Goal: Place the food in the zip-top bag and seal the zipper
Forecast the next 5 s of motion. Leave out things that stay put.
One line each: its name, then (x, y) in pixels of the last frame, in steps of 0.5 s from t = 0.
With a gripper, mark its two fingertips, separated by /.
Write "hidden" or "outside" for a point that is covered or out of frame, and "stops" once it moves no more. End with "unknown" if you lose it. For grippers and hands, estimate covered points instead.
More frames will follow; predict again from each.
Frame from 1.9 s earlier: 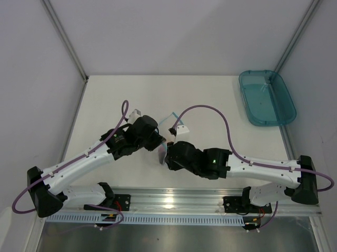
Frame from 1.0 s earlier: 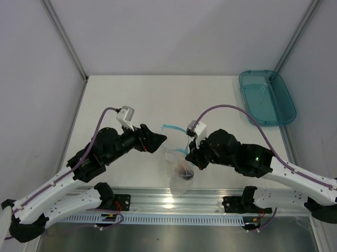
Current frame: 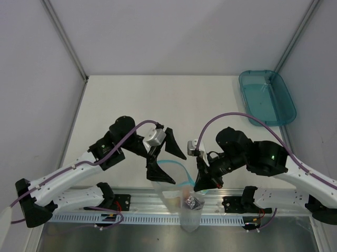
clear zip-top bag with food: (179, 193) (175, 186) (175, 182) (174, 179) (172, 179) (168, 177) (168, 174) (167, 173) (166, 173) stops
robot's left gripper: (186, 159)/(176, 182) (193, 171)/(182, 190) (192, 168)/(188, 183) (190, 171)/(190, 174) (188, 167)/(188, 167) (181, 164)/(181, 164) (178, 159)/(178, 159) (177, 157)/(177, 157) (181, 148)/(183, 154) (191, 153)/(192, 157) (190, 156)/(190, 159)
robot's right gripper: (194, 189)/(194, 189) (192, 185)/(192, 185) (193, 180)/(193, 180) (196, 180)/(196, 180) (192, 168)/(199, 158) (193, 163)/(199, 155) (192, 161)/(192, 159) (190, 159)/(190, 159) (187, 160)/(187, 160) (186, 163)/(186, 163) (186, 163)/(186, 163)

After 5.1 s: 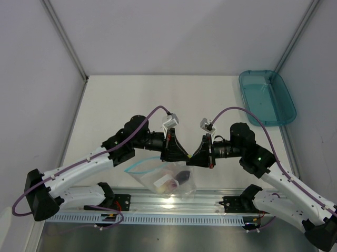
robot's left gripper: (190, 157)/(190, 158) (190, 157)/(190, 157) (188, 156)/(188, 156) (186, 156)/(186, 156) (185, 157)/(185, 157) (184, 159)/(184, 159) (183, 155)/(185, 162) (184, 154)/(185, 159) (185, 156)/(185, 157) (184, 156)/(184, 156) (183, 158)/(183, 158)

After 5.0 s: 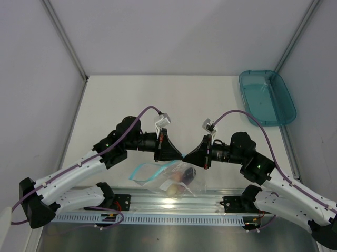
robot's left gripper: (183, 157)/(183, 157) (183, 160)/(183, 160) (183, 161)/(183, 161) (184, 152)/(184, 152) (179, 152)/(179, 152) (178, 155)/(178, 155) (178, 154)/(178, 154) (178, 156)/(178, 156) (178, 154)/(178, 154) (177, 149)/(177, 149) (176, 150)/(176, 150)
robot's right gripper: (183, 158)/(183, 158) (181, 166)/(181, 164) (180, 165)/(180, 165) (183, 152)/(183, 152) (184, 146)/(184, 146) (179, 154)/(181, 148) (185, 156)/(185, 148) (177, 160)/(177, 158) (175, 156)/(175, 156) (177, 148)/(177, 148) (177, 150)/(177, 150)

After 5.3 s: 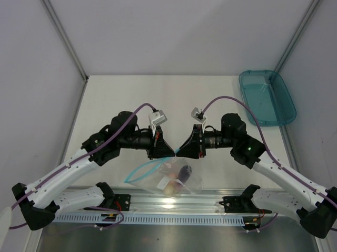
clear zip-top bag with food: (166, 175) (166, 175) (166, 174) (166, 174) (165, 176) (164, 177) (161, 179) (158, 180) (158, 178) (158, 176) (161, 174)
robot's left gripper: (175, 154)/(175, 154) (175, 157)/(175, 157) (175, 152)/(175, 152) (170, 157)/(170, 157) (170, 159)/(170, 159) (170, 161)/(170, 161) (168, 162)/(168, 162) (169, 163)/(169, 163) (169, 163)/(169, 163) (167, 156)/(167, 156) (167, 154)/(167, 154)
robot's right gripper: (176, 154)/(176, 152) (174, 159)/(174, 159) (178, 148)/(178, 148) (180, 144)/(180, 144) (179, 157)/(179, 152) (174, 160)/(173, 156) (175, 158)/(175, 152) (171, 163)/(171, 159) (168, 162)/(168, 162) (167, 154)/(167, 154) (172, 145)/(172, 145)

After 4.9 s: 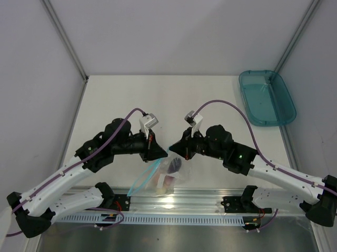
clear zip-top bag with food: (161, 175) (161, 172) (163, 171) (162, 173) (163, 180) (163, 184) (161, 180) (163, 181) (162, 181) (161, 180) (165, 175)
robot's left gripper: (167, 154)/(167, 154) (166, 155)/(166, 155) (164, 157)/(164, 157) (164, 161)/(164, 161) (163, 166)/(163, 166) (162, 168)/(162, 168) (162, 167)/(162, 167) (162, 168)/(162, 168) (161, 168)/(161, 168) (160, 165)/(160, 165) (160, 162)/(160, 162)
robot's right gripper: (170, 147)/(170, 147) (173, 144)/(173, 144) (177, 143)/(177, 143) (172, 152)/(177, 144) (165, 167)/(165, 155) (167, 168)/(167, 164) (174, 167)/(175, 150) (163, 168)/(163, 154) (164, 168)/(163, 166) (162, 162)/(162, 162) (168, 154)/(168, 154)

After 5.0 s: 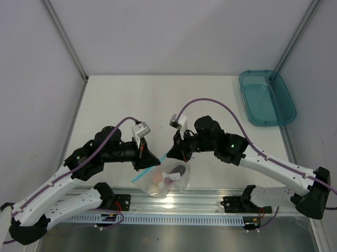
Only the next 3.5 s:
clear zip-top bag with food: (165, 175) (171, 169) (175, 165) (177, 163) (173, 154) (172, 130) (174, 116) (175, 117)
robot's left gripper: (160, 162)/(160, 162) (160, 162)/(160, 162) (158, 159)/(158, 159) (154, 158)/(154, 158) (135, 146)/(150, 155) (131, 147)/(146, 155) (134, 150)/(148, 158) (137, 150)/(151, 157)
robot's right gripper: (167, 154)/(167, 154) (174, 148)/(174, 148) (181, 143)/(181, 143) (185, 142)/(185, 142) (183, 138)/(183, 138) (185, 108)/(185, 108) (187, 104)/(187, 104) (184, 100)/(199, 99)

